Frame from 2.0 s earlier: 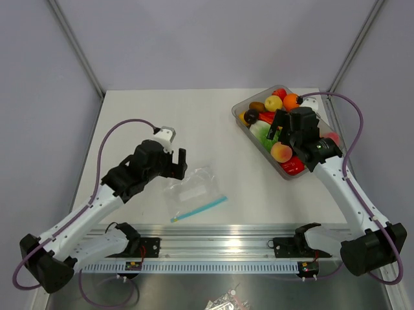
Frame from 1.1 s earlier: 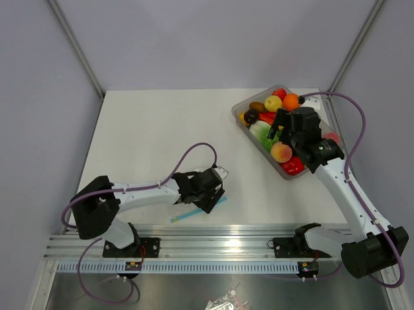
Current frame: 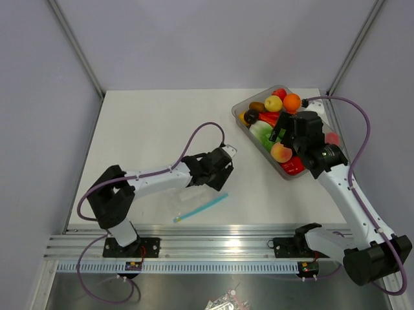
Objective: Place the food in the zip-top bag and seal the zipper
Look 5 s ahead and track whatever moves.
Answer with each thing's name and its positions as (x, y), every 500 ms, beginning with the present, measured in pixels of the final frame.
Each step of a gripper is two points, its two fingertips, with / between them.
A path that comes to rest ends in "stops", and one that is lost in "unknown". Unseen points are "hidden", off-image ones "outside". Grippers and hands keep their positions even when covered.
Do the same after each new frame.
clear zip-top bag with blue zipper: (195, 192) (195, 192) (194, 192) (190, 189) (186, 185) (187, 181) (190, 178) (190, 177) (192, 176) (198, 173) (204, 169)
robot's left gripper: (208, 176)/(220, 183) (201, 198)/(211, 206) (201, 201)/(207, 206) (202, 197)/(203, 198) (204, 190)/(204, 190) (204, 175)/(204, 175) (207, 173)/(207, 173) (207, 171)/(207, 171) (207, 170)/(207, 170) (204, 168)/(204, 168) (199, 157)/(199, 157)
robot's right gripper: (273, 131)/(296, 137) (273, 132)/(296, 139) (272, 133)/(295, 139) (270, 134)/(292, 140) (251, 143)/(273, 147) (222, 161)/(240, 163) (212, 167)/(228, 168) (210, 167)/(225, 168) (210, 168)/(221, 169) (219, 166)/(219, 166) (226, 158)/(226, 158)

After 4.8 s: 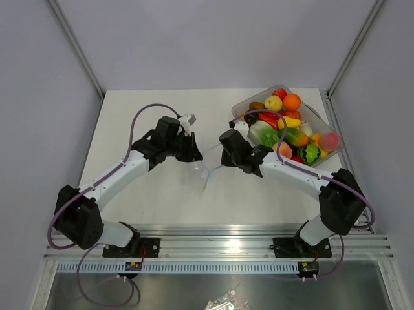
clear zip-top bag with blue zipper: (202, 170) (206, 166) (207, 166) (203, 165) (200, 165) (200, 166) (202, 165) (203, 164) (204, 162) (201, 160) (198, 160)
robot's left gripper: (202, 157)/(202, 157) (200, 159)/(200, 159) (197, 158)/(197, 158) (196, 156)/(196, 156) (199, 156)/(199, 156) (196, 160)/(203, 160) (197, 171)/(206, 170) (202, 174)/(202, 174) (197, 173)/(197, 173) stops
robot's right gripper: (225, 158)/(225, 158) (226, 155)/(226, 155) (229, 152)/(229, 152) (223, 153)/(228, 153) (214, 156)/(220, 156) (211, 155)/(211, 155) (210, 154)/(210, 154) (214, 154)/(214, 154) (220, 156)/(220, 156) (215, 155)/(222, 156) (208, 155)/(221, 156)

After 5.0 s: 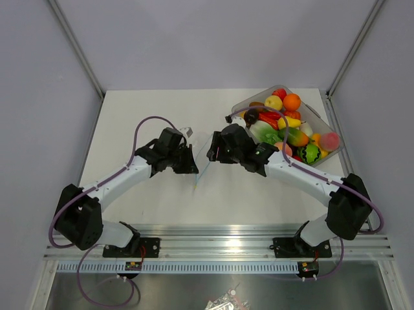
clear zip-top bag with blue zipper: (197, 160) (195, 155) (195, 152) (196, 153) (197, 153) (198, 155) (203, 155) (207, 154) (210, 154) (215, 153) (228, 153)
robot's left gripper: (198, 171)/(198, 171) (201, 164)/(201, 164) (202, 161)/(202, 161) (202, 161)/(202, 161) (199, 159)/(199, 159) (203, 165)/(203, 165) (209, 161)/(209, 161) (214, 161)/(214, 161) (214, 161)/(214, 161) (218, 160)/(218, 160) (232, 161)/(232, 161)
robot's right gripper: (208, 154)/(221, 155) (241, 141)/(254, 145) (210, 157)/(226, 157) (202, 150)/(215, 150) (212, 151)/(214, 151) (238, 136)/(258, 141) (278, 146)/(298, 158) (274, 146)/(293, 156) (271, 146)/(289, 156) (273, 148)/(288, 157) (277, 145)/(293, 153)

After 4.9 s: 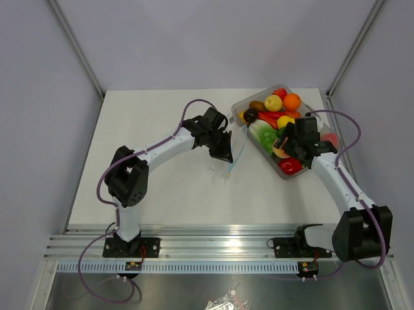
clear zip-top bag with blue zipper: (228, 153) (227, 153) (226, 154) (225, 154) (224, 153) (223, 152) (222, 152) (222, 150) (221, 149) (216, 149) (215, 150)
orange-pink peach: (283, 148) (279, 146) (271, 144) (251, 144) (240, 144) (238, 148) (236, 150) (234, 149) (233, 146) (227, 144) (225, 144)
robot's left gripper: (232, 161)/(232, 161) (232, 161)/(232, 161) (232, 161)/(232, 161) (232, 160)/(232, 160) (231, 158)/(231, 158) (233, 155)/(233, 155) (232, 153)/(232, 153) (230, 152)/(230, 152) (230, 148)/(230, 148) (229, 148)/(229, 148) (226, 146)/(226, 146)
robot's right gripper: (277, 145)/(293, 153) (277, 147)/(293, 156) (275, 143)/(290, 151) (240, 144)/(256, 148) (234, 144)/(249, 149) (232, 146)/(247, 151) (231, 144)/(249, 149) (241, 143)/(253, 148) (244, 152)/(253, 158) (238, 151)/(239, 151) (234, 150)/(236, 152)

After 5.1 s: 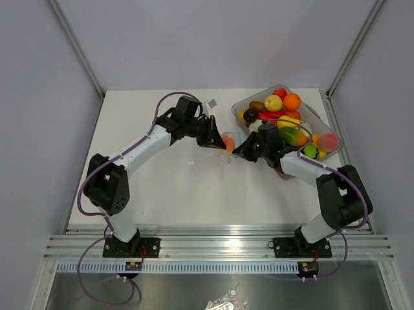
clear zip-top bag with blue zipper: (215, 150) (223, 139) (224, 155) (211, 158) (212, 157) (213, 146) (208, 144) (203, 141) (199, 140) stops
orange-pink peach: (225, 145) (228, 136) (220, 167) (204, 171) (205, 170) (207, 157) (204, 156) (199, 153) stops
round orange: (292, 102) (292, 102) (292, 102) (292, 102) (292, 102) (292, 102) (292, 103) (292, 111) (292, 118) stops
clear plastic bin of toy produce: (287, 132) (287, 132) (287, 132) (287, 132) (287, 132) (287, 132) (287, 132) (281, 139) (277, 144) stops
robot's left gripper: (226, 147)/(226, 147) (219, 150)/(219, 150) (214, 154)/(214, 154) (209, 155)/(209, 155) (207, 154)/(207, 154) (208, 144)/(208, 144) (205, 141)/(205, 141) (197, 138)/(197, 138) stops
robot's right gripper: (234, 152)/(234, 152) (236, 134)/(236, 134) (241, 148)/(241, 148) (233, 153)/(235, 154) (242, 122)/(257, 126) (257, 120)/(272, 126) (259, 154)/(277, 160) (235, 172)/(250, 174) (242, 163)/(260, 166) (247, 115)/(264, 120) (240, 119)/(256, 124)

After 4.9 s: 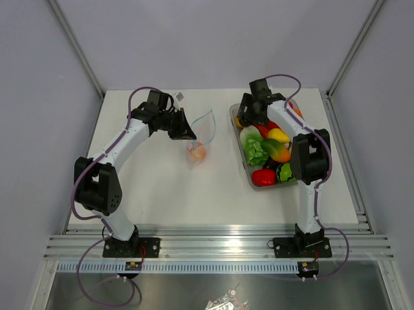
dark purple plum: (246, 119) (245, 118) (238, 119) (212, 125) (205, 138) (200, 138) stops
round orange: (292, 118) hidden (292, 118) (292, 118) (292, 118) (292, 118) (292, 118) (292, 118) (292, 118) (289, 119) (267, 119)
robot's right gripper: (240, 119)/(257, 124) (241, 119)/(254, 124) (232, 120)/(247, 123) (206, 125)/(221, 125) (197, 128)/(217, 128) (245, 120)/(264, 125) (284, 131)/(302, 140) (289, 112)/(306, 124) (286, 113)/(299, 124) (290, 114)/(302, 125) (241, 119)/(257, 124)

